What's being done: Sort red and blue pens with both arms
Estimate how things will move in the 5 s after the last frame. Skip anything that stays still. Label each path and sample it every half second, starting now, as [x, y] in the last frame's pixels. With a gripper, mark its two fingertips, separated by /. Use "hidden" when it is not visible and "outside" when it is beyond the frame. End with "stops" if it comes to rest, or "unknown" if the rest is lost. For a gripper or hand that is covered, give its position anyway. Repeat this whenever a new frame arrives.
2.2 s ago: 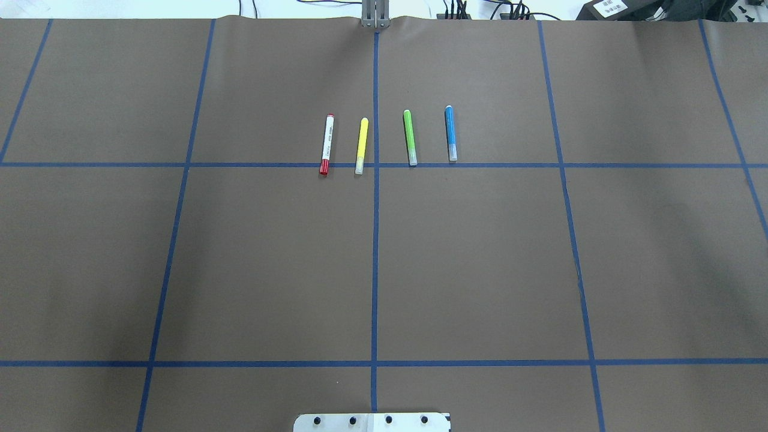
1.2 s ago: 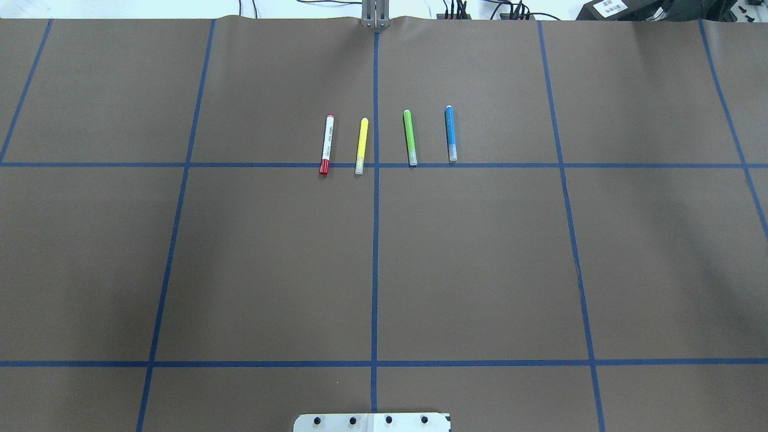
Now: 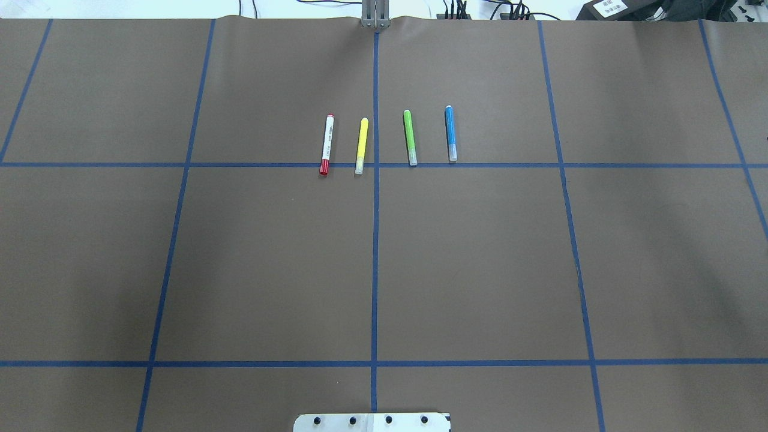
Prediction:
robot's left gripper: outside outside outside outside outside/[32, 158] [119, 136]/[160, 145] [217, 146]/[260, 150] [279, 131]/[317, 135] [299, 131]/[333, 136] [309, 128]/[337, 132] [310, 127]/[334, 131]
robot's right gripper: outside [741, 154]/outside [721, 148]/outside [719, 149]/[767, 142] [713, 152]/[762, 145] [709, 155]/[758, 148] [707, 157]/[755, 150] [702, 160]/[749, 152] [697, 163]/[744, 155] [681, 162]/[727, 156] [679, 162]/[725, 157]

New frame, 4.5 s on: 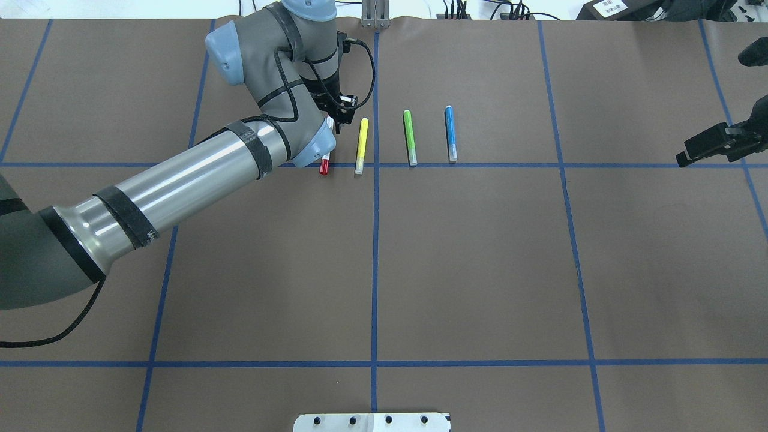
white marker with red cap: [326, 145] [326, 145] [326, 145] [326, 145] [326, 146] [331, 136] [305, 135] [268, 140] [191, 144] [110, 147] hidden
robot's left gripper: [309, 128]/[336, 132] [310, 127]/[334, 131] [315, 133]/[334, 136] [323, 135]/[329, 136] [323, 135]/[329, 136] [327, 126]/[334, 127] [325, 114]/[331, 115] [273, 123]/[280, 123] [191, 127]/[198, 127] [104, 130]/[113, 129] outside
robot's right gripper: [680, 162]/[727, 157] [679, 162]/[725, 157] [679, 163]/[726, 158] [680, 164]/[726, 159] [681, 164]/[727, 159] [681, 163]/[728, 158] [679, 160]/[725, 155] [667, 149]/[714, 144] [622, 138]/[669, 136] [557, 141]/[603, 140] [522, 130]/[568, 130]

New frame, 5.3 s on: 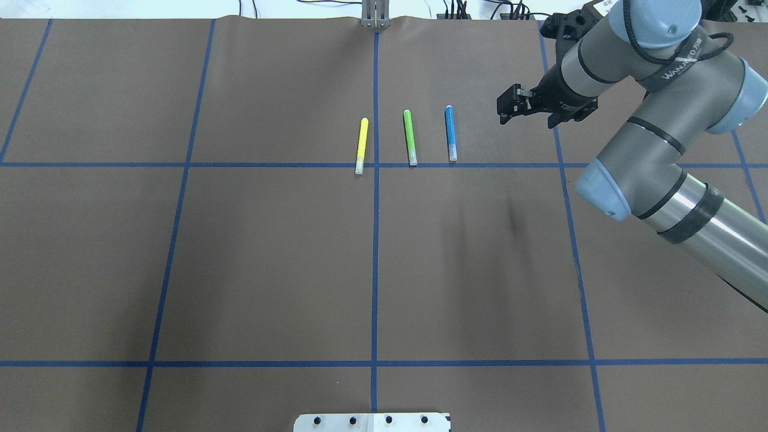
robot's right gripper: [503, 121]/[547, 124] [484, 115]/[526, 121] [481, 116]/[523, 121] [481, 116]/[523, 122] [481, 116]/[523, 122] [482, 117]/[523, 122] [481, 116]/[523, 122] [471, 110]/[512, 116] [457, 114]/[494, 121] [453, 126]/[488, 131] [446, 133]/[477, 135]

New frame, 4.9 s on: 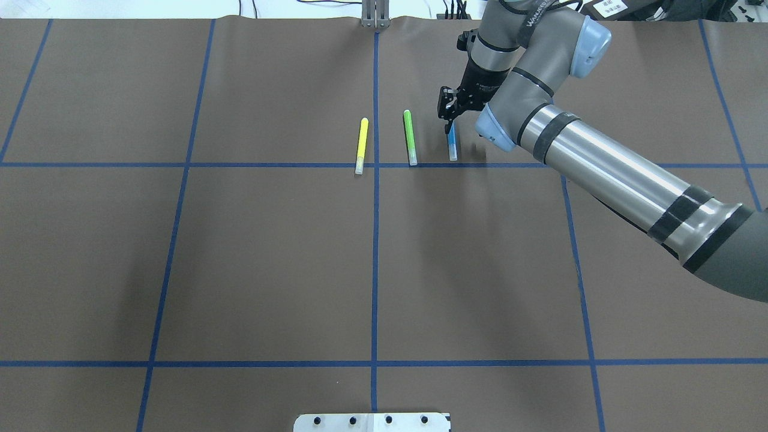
blue pen: [451, 133] [451, 133] [451, 133] [451, 133] [452, 133] [453, 131] [467, 104] [502, 93] [565, 103] [618, 114] [642, 121]
robot's right gripper: [448, 133]/[479, 135] [447, 136]/[473, 138] [444, 135]/[465, 136] [443, 139]/[463, 140] [447, 141]/[459, 141] [450, 142]/[457, 142] [452, 115]/[459, 116] [491, 91]/[498, 92] [553, 105]/[560, 106] [613, 124]/[621, 125] [632, 129]/[640, 130]

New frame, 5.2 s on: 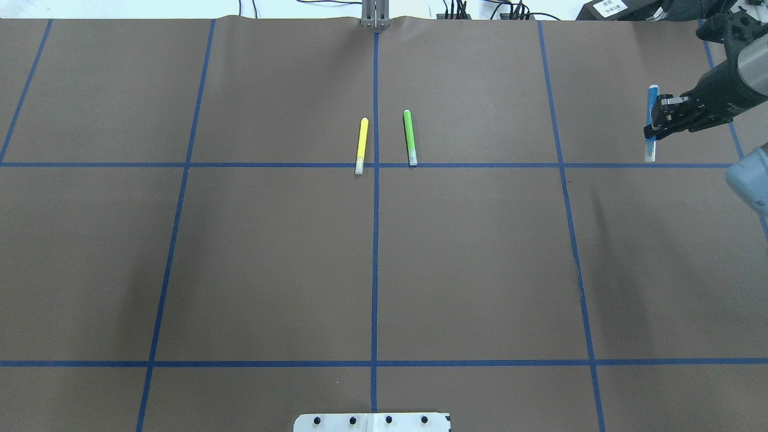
blue pen: [652, 124] [712, 136] [767, 157] hidden hidden hidden hidden hidden hidden hidden hidden
robot's right gripper: [646, 134]/[654, 135] [704, 145]/[712, 146] outside outside outside outside outside outside outside outside outside

